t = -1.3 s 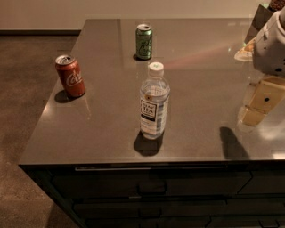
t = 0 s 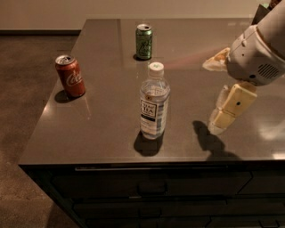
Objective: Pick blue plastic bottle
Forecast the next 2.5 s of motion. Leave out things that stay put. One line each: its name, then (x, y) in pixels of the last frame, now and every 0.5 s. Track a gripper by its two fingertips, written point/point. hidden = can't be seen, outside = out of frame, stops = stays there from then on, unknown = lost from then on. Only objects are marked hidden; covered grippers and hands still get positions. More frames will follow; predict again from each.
clear plastic tea bottle: (155, 104) (155, 104) (155, 104) (154, 103) (155, 100) (160, 74)
robot gripper: (214, 132)/(204, 66) (186, 129)/(176, 66) (166, 129)/(156, 67) (152, 115)/(152, 76) (147, 106)/(151, 77) (153, 82)/(156, 49)

